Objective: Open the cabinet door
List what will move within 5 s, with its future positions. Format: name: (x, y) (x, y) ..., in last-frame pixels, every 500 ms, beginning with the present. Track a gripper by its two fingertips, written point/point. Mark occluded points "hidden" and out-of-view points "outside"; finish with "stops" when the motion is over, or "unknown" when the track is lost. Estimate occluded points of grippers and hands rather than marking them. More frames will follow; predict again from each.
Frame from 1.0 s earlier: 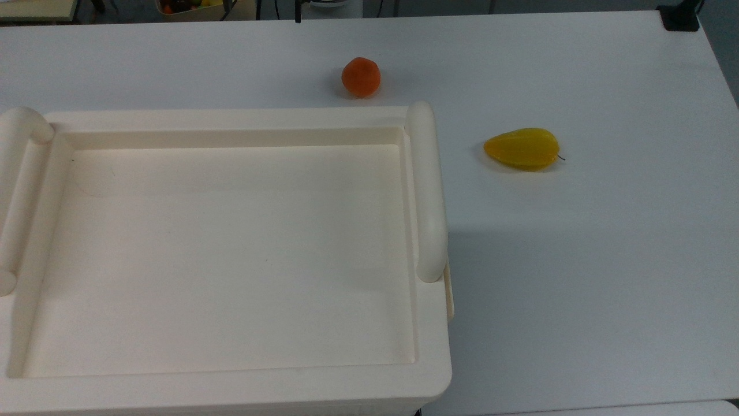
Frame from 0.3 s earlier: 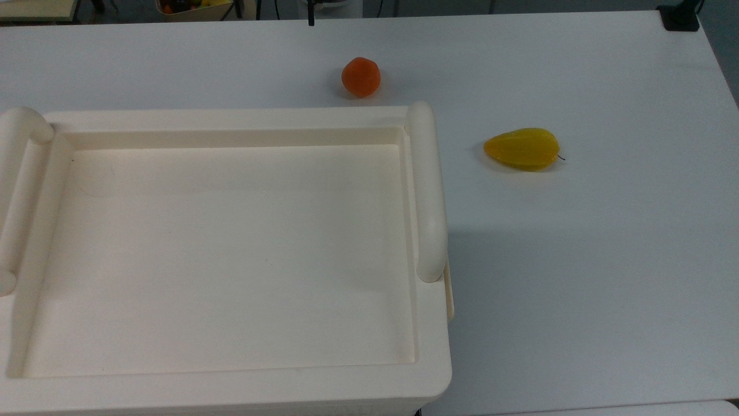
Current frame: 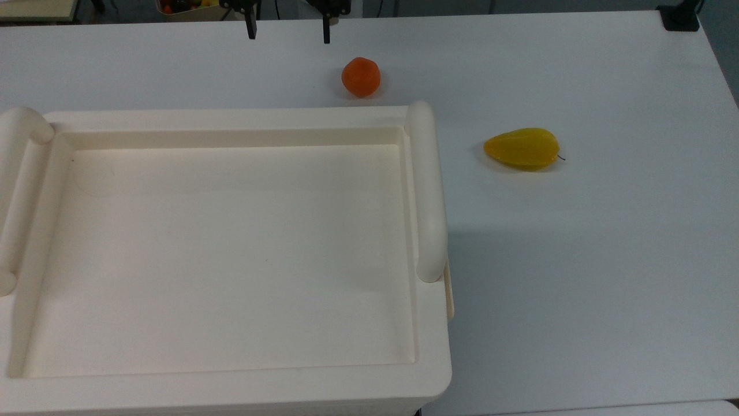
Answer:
gripper: (260, 40)/(327, 43) (303, 97)/(377, 94) (327, 157)/(398, 152) (338, 170)/(388, 167) (337, 166)/(382, 164) (338, 163)/(377, 161) (340, 164)/(377, 162) (345, 165)/(380, 164) (349, 168)/(375, 166) stops

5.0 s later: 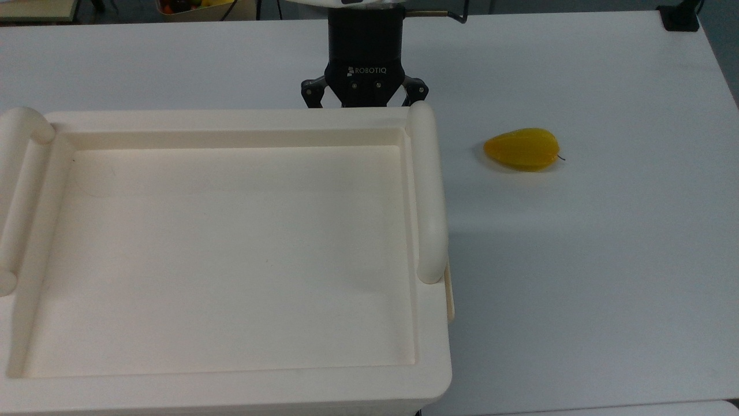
cream cabinet door: hidden hidden hidden hidden (251, 148) (250, 142) (248, 135) (245, 131) (242, 126) (224, 106) (197, 88)
gripper: (351, 167)/(379, 166) (354, 169)/(382, 167) (358, 169)/(374, 169) (357, 159)/(369, 159) (347, 146)/(372, 146) (319, 96)/(385, 97) (308, 33)/(387, 35) (334, 65)/(419, 63) (339, 90)/(419, 87) (312, 45)/(387, 46) (292, 26)/(361, 30)

